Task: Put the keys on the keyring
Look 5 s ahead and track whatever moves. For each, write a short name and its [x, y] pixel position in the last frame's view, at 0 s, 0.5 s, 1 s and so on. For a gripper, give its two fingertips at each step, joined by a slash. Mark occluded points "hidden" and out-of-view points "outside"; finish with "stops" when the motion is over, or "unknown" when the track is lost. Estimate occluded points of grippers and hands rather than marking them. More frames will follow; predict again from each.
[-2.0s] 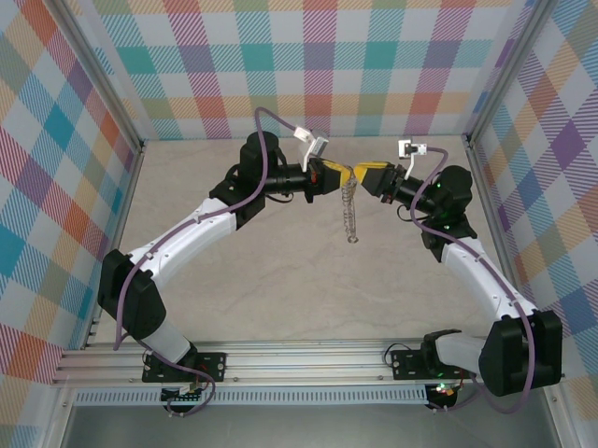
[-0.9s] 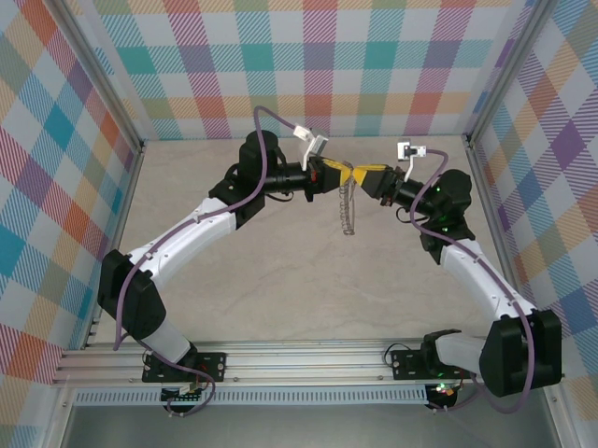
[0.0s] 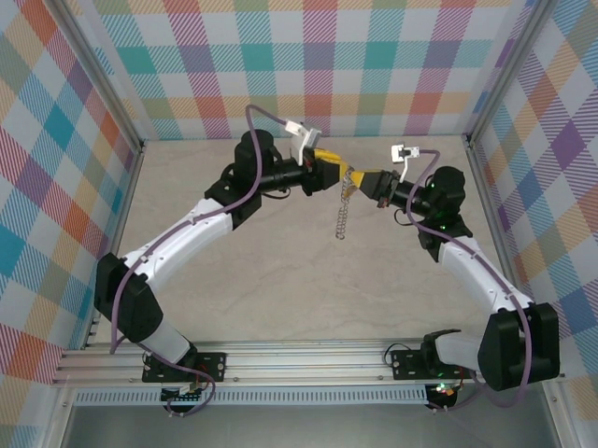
large metal keyring with small rings: [345, 203] [339, 203] [335, 196] [330, 193] [326, 190] [323, 192] [321, 196] [320, 197] stops
key with yellow tag: [351, 188] [349, 185] [343, 182] [340, 177] [335, 176] [328, 178] [326, 182] stops
robot's left gripper: [339, 159]/[345, 165] [294, 128]/[321, 141] [274, 122]/[303, 133] [272, 122]/[296, 127] [289, 140]/[301, 144] [307, 160]/[311, 161] [314, 165]/[317, 166] [315, 166]/[318, 167] [316, 170]/[318, 171] [319, 171]/[320, 172] [321, 174]/[321, 174]
robot's right gripper: [353, 174]/[353, 174] [350, 170]/[350, 170] [343, 167]/[343, 167] [338, 163]/[338, 163] [333, 162]/[333, 162] [325, 166]/[325, 166] [323, 170]/[323, 170] stops

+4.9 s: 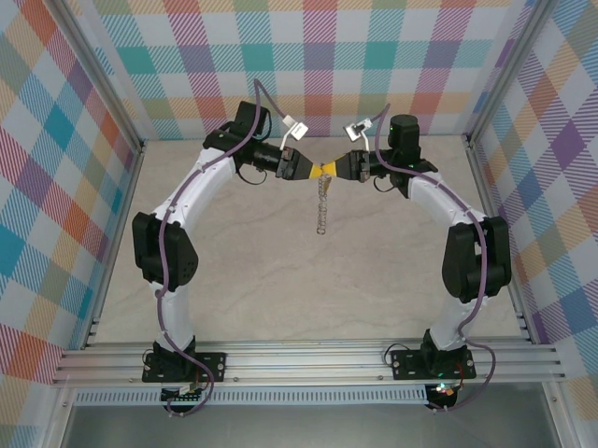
large metal keyring with small rings: [322, 200] [320, 207] [317, 191] [320, 182] [321, 190] [320, 190] [319, 188] [317, 185] [318, 180] [325, 178] [324, 180]
key with yellow tag: [327, 183] [331, 186] [325, 174] [328, 169] [328, 171] [327, 171] [327, 170] [325, 170] [323, 167] [318, 167] [326, 165]
robot's left gripper: [321, 173]/[322, 174] [324, 176]/[324, 176] [320, 163]/[320, 163] [322, 159]/[322, 159] [324, 160]/[324, 160] [323, 161]/[323, 161] [322, 159]/[322, 159] [323, 159]/[323, 159] [320, 156]/[320, 156] stops
robot's right gripper: [323, 170]/[323, 170] [326, 175]/[325, 174] [334, 177]/[337, 174] [327, 178]/[333, 172] [324, 172]/[330, 165] [322, 177]/[325, 173] [323, 180]/[323, 179] [316, 183]/[316, 183] [310, 184]/[314, 181] [335, 183]/[339, 179] [330, 156]/[332, 155]

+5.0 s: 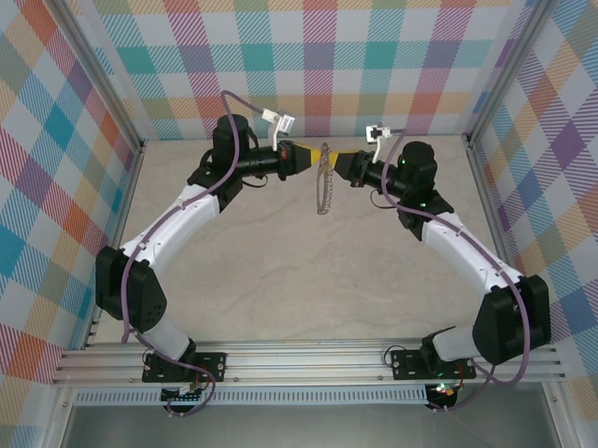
large metal keyring with small rings: [324, 180] [312, 183] [316, 183] [317, 184] [316, 184] [320, 183] stops
robot's right gripper: [330, 156]/[332, 155] [315, 176]/[317, 176] [337, 168]/[340, 167] [327, 150]/[330, 148] [324, 148]/[325, 147] [325, 147]/[325, 147] [327, 147]/[328, 146] [328, 148]/[329, 148] [328, 150]/[329, 149] [327, 151]/[327, 150] [322, 152]/[323, 152]

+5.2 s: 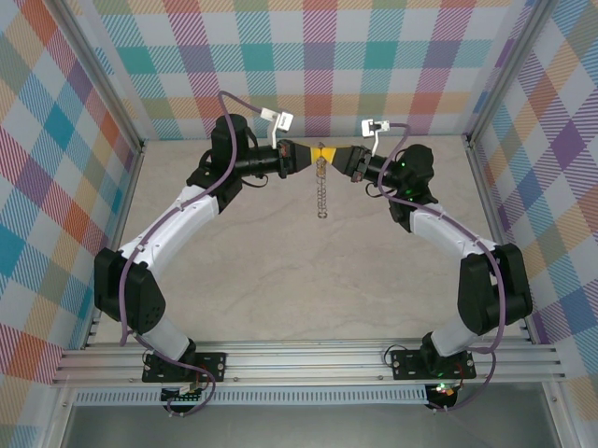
large metal keyring with small rings: [321, 182] [327, 181] [335, 181] [329, 191] [325, 187] [322, 187] [326, 185] [331, 191] [330, 188] [329, 184] [327, 182]
key with yellow tag: [321, 164] [327, 166] [336, 168] [335, 175] [335, 173] [334, 172] [334, 173] [333, 173] [332, 169] [332, 166] [330, 164]
robot's left gripper: [320, 153]/[321, 153] [313, 148]/[320, 153] [317, 141]/[322, 147] [318, 152]/[322, 155] [321, 155]/[324, 157] [322, 155]/[325, 158] [326, 156]/[328, 159] [328, 158]/[330, 160] [330, 160]/[330, 160] [329, 157]/[329, 157] [327, 148]/[327, 148]
robot's right gripper: [322, 152]/[322, 152] [333, 156]/[333, 156] [334, 153]/[334, 153] [333, 161]/[333, 161] [333, 157]/[333, 157] [332, 158]/[332, 158] [331, 159]/[331, 159] [331, 159]/[331, 159] [332, 160]/[332, 160] [338, 173]/[338, 170] [333, 168]/[334, 166]

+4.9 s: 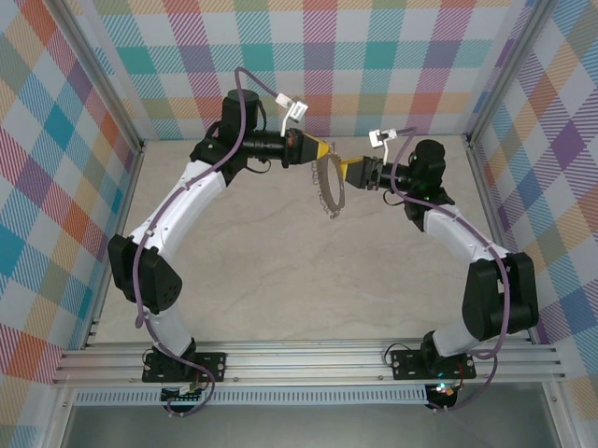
large metal keyring with small rings: [329, 182] [320, 180] [322, 178] [318, 175] [317, 179] [308, 178] [310, 174] [316, 169] [317, 172] stops
key with yellow tag: [331, 163] [329, 165] [329, 162] [328, 161] [324, 160] [317, 160] stops
robot's left gripper: [327, 148]/[327, 148] [326, 151]/[326, 151] [322, 147]/[322, 147] [320, 147]/[320, 147] [316, 146]/[316, 146] [316, 145]/[316, 145] [315, 144]/[315, 144] [315, 141]/[315, 141] [316, 143]/[316, 143] stops
robot's right gripper: [335, 169]/[337, 166] [329, 166]/[330, 164] [320, 175]/[320, 175] [312, 173]/[312, 173] [310, 175]/[310, 175] [307, 173]/[307, 173] [304, 174]/[305, 173] [322, 196]/[326, 193] [333, 153]/[337, 150] [324, 144]/[327, 143] [323, 143]/[324, 143]

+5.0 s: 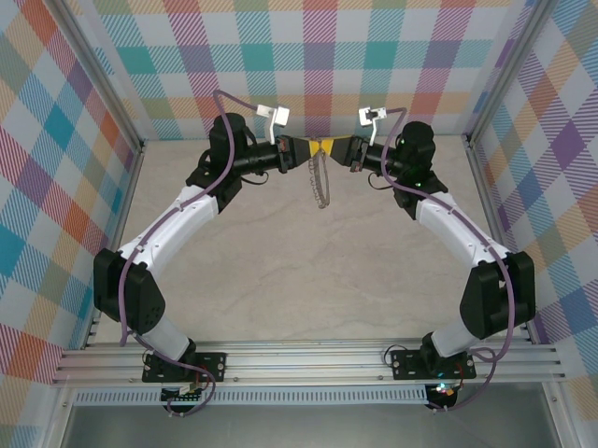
large metal keyring with small rings: [319, 175] [320, 176] [326, 174] [331, 172] [332, 175] [332, 180] [330, 180] [328, 177] [325, 175] [330, 169] [330, 162]
key with yellow tag: [317, 159] [319, 159] [325, 160] [332, 160] [333, 162] [332, 164] [332, 165] [333, 163] [334, 162] [335, 157] [337, 150]
robot's left gripper: [318, 146]/[319, 146] [318, 144]/[318, 144] [314, 144]/[320, 146] [304, 120]/[316, 129] [314, 137]/[319, 141] [317, 142]/[321, 145] [325, 149]/[329, 152] [328, 149]/[329, 150] [330, 148]/[330, 148] [332, 144]/[332, 144] [332, 138]/[332, 138]
robot's right gripper: [323, 143]/[324, 143] [322, 143]/[322, 143] [323, 148]/[323, 148] [334, 144]/[334, 144] [332, 149]/[332, 149] [332, 151]/[332, 151] [331, 150]/[331, 150] [331, 150]/[331, 150] [332, 150]/[332, 150] [335, 164]/[335, 163] [335, 160]/[336, 159]

